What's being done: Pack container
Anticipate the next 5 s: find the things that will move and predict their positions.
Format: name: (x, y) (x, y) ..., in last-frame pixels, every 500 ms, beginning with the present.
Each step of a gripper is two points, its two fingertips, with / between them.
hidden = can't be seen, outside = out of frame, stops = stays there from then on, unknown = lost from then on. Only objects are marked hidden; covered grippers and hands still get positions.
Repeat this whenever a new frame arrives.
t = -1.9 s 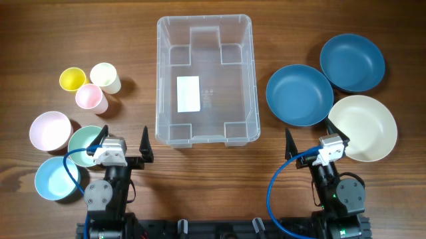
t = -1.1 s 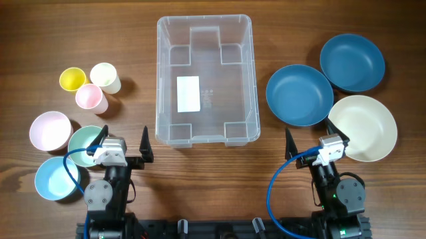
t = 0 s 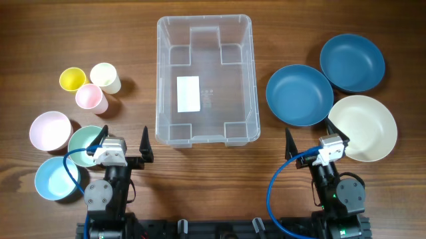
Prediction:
large dark blue bowl: (300, 95) (300, 95) (300, 95) (300, 95) (300, 95) (299, 95) (298, 93) (292, 92) (296, 66) (234, 41) (209, 52)
robot's left gripper: (108, 126)/(144, 128) (108, 126)/(144, 128) (107, 125)/(144, 126) (101, 108)/(136, 102) (107, 100)/(141, 90) (107, 100)/(141, 90) (107, 100)/(141, 90) (107, 100)/(141, 90) (107, 100)/(141, 90) (106, 102)/(140, 92) (84, 92)/(121, 83)
robot's right gripper: (288, 129)/(325, 120) (288, 129)/(325, 120) (289, 128)/(323, 120) (287, 107)/(321, 105) (296, 92)/(322, 109) (302, 112)/(316, 134) (306, 121)/(308, 125) (305, 122)/(305, 122) (317, 93)/(317, 93) (275, 37)/(276, 37) (238, 51)/(238, 51)

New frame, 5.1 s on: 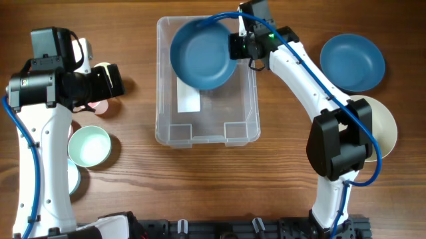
large dark blue bowl: (204, 54) (204, 71) stops
large dark blue bowl: (352, 63) (352, 63) (352, 63) (352, 63) (341, 55) (317, 12) (277, 32) (236, 53) (204, 69) stops
large cream bowl: (362, 128) (362, 128) (362, 128) (362, 128) (362, 128) (362, 128) (362, 128) (362, 128) (362, 128) (362, 129) (348, 117)
robot's right gripper: (234, 45)/(238, 45) (287, 13)/(313, 22) (381, 64)/(400, 91) (374, 83)/(378, 87) (363, 77)/(363, 78) (356, 22)/(356, 22) (240, 51)/(240, 51) (229, 49)/(246, 49) (342, 69)/(366, 89) (324, 106)/(342, 123) (329, 116)/(330, 116)

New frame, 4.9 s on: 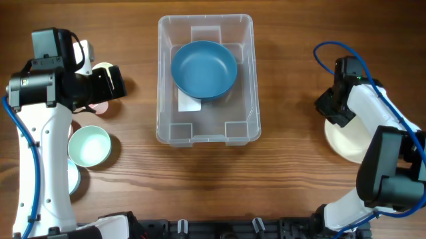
large dark blue bowl: (204, 71) (204, 71) (204, 71) (204, 71) hidden hidden hidden (208, 58) (208, 69) (208, 77) (208, 77)
large dark blue bowl: (204, 69) (204, 69) (204, 69) (204, 69) hidden hidden (208, 56) (208, 56) (208, 67) (208, 75) (208, 76)
large cream bowl: (359, 130) (300, 63) (237, 20) (206, 54) (206, 67) (206, 64) (207, 57) (208, 54) (208, 65) (208, 73) (208, 73)
clear plastic bin: (208, 80) (208, 80) (208, 80) (208, 80) (208, 80) (208, 78) (210, 72) (211, 69) (210, 81) (209, 89) (209, 89)
robot's left gripper: (86, 95)/(123, 85) (86, 95)/(123, 85) (86, 95)/(123, 85) (86, 95)/(123, 85) (86, 95)/(123, 85) (86, 95)/(123, 85) (86, 95)/(123, 85) (87, 96)/(123, 86) (87, 96)/(123, 86) (87, 96)/(123, 86) (84, 80)/(120, 68)
robot's right gripper: (327, 115)/(329, 117) (330, 71)/(331, 71) (205, 52)/(205, 51) (186, 84)/(187, 84) (197, 98)/(197, 97) (201, 103)/(201, 103) (210, 90)/(210, 90) (221, 86)/(221, 85) (208, 132)/(208, 132) (202, 134)/(202, 134) (325, 40)/(354, 52)

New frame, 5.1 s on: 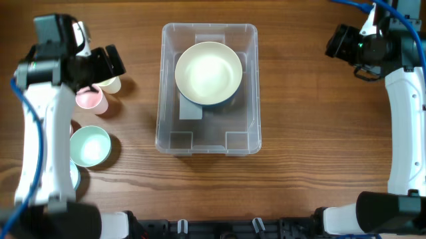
cream cup: (106, 78) (106, 78) (111, 72) (118, 50) hidden hidden (233, 129) stops
pink cup: (92, 100) (92, 100) (92, 101) (92, 101) (92, 101) (92, 101) (92, 101) (92, 101) (94, 101) (100, 101) hidden
robot's left gripper: (87, 75)/(121, 62) (109, 83)/(135, 73) (124, 78)/(124, 78) (154, 44)/(154, 44) (247, 106)/(247, 106) (243, 133)/(245, 134) (232, 100)/(255, 103) (80, 90)/(103, 75) (96, 106)/(113, 95) (113, 98)/(114, 98) (196, 72)/(196, 72)
robot's right gripper: (329, 44)/(358, 56) (326, 46)/(354, 57) (326, 48)/(353, 59) (329, 49)/(358, 60) (369, 58)/(396, 76) stops

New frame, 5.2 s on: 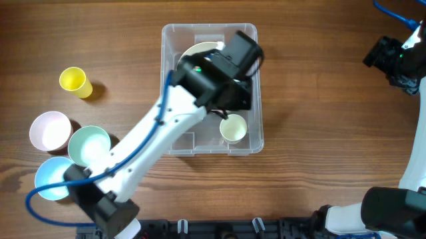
yellow cup: (75, 82) (75, 82) (75, 82) (77, 83) (82, 82) (109, 79) (200, 94) (233, 118) (233, 124) stops
robot's left gripper: (237, 99)/(237, 99) (244, 122)/(253, 123) (165, 78)/(185, 73) (74, 86)/(88, 76) (86, 82)/(87, 81) (112, 56)/(112, 56) (235, 98)/(235, 98) (250, 119)/(250, 119) (228, 113)/(249, 118) (95, 98)/(117, 84) (103, 140)/(123, 124)
robot's right gripper: (368, 58)/(396, 77) (368, 58)/(396, 77) (368, 58)/(396, 77) (368, 58)/(396, 77) (368, 59)/(396, 77) (368, 59)/(397, 78) (391, 70)/(418, 94) stops

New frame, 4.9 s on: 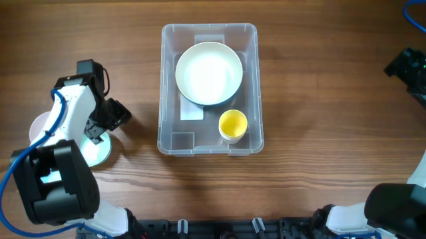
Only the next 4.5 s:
small mint green bowl: (89, 146) (91, 145) (104, 124) (146, 107) (194, 124) (195, 127) stops
small pale pink bowl: (51, 131) (51, 131) (51, 131) (51, 131) (51, 131) (51, 131) (52, 130) (60, 122) (102, 115) (178, 123)
robot's left gripper: (104, 140)/(124, 124) (109, 145)/(125, 131) (113, 126)/(113, 126) (187, 98)/(187, 98) (210, 120)/(210, 120) (173, 105)/(193, 100) (52, 122)/(72, 99) (79, 119)/(79, 119) (129, 73)/(129, 73) (215, 121)/(215, 121)

